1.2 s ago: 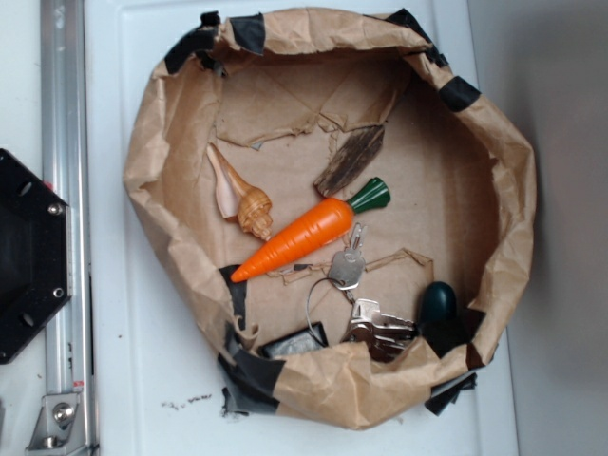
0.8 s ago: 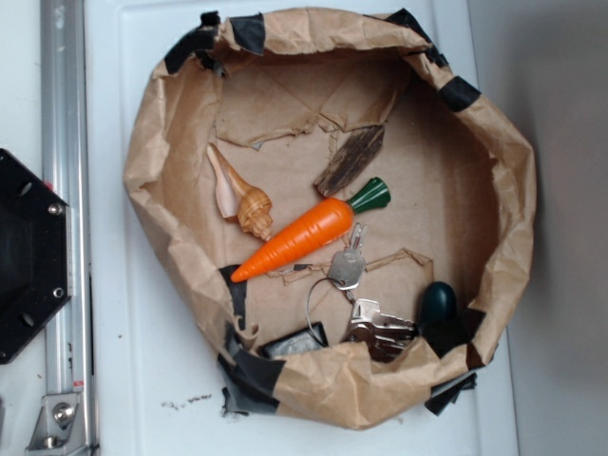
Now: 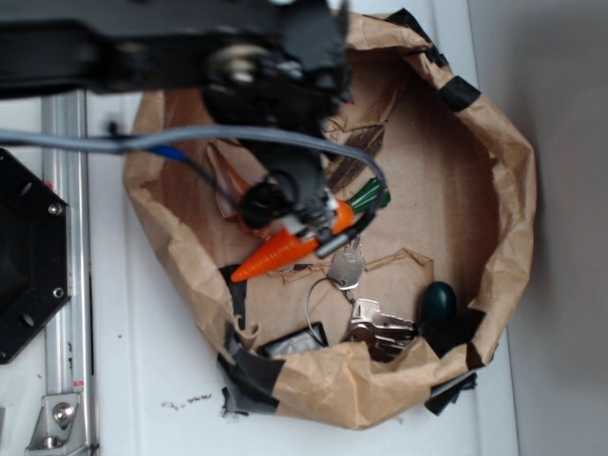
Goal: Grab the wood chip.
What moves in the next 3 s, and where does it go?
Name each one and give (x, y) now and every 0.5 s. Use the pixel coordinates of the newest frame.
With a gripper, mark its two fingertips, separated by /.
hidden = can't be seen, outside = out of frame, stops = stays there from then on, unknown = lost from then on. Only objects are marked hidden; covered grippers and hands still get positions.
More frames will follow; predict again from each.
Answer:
brown wood chip: (350, 161) hidden hidden hidden (336, 161) (324, 158) (323, 158)
black robot gripper: (306, 228)/(277, 157) (357, 222)/(323, 140) (352, 195)/(312, 117) (355, 177)/(306, 106) (370, 180)/(313, 120) (366, 179)/(320, 134) (355, 169)/(319, 136)

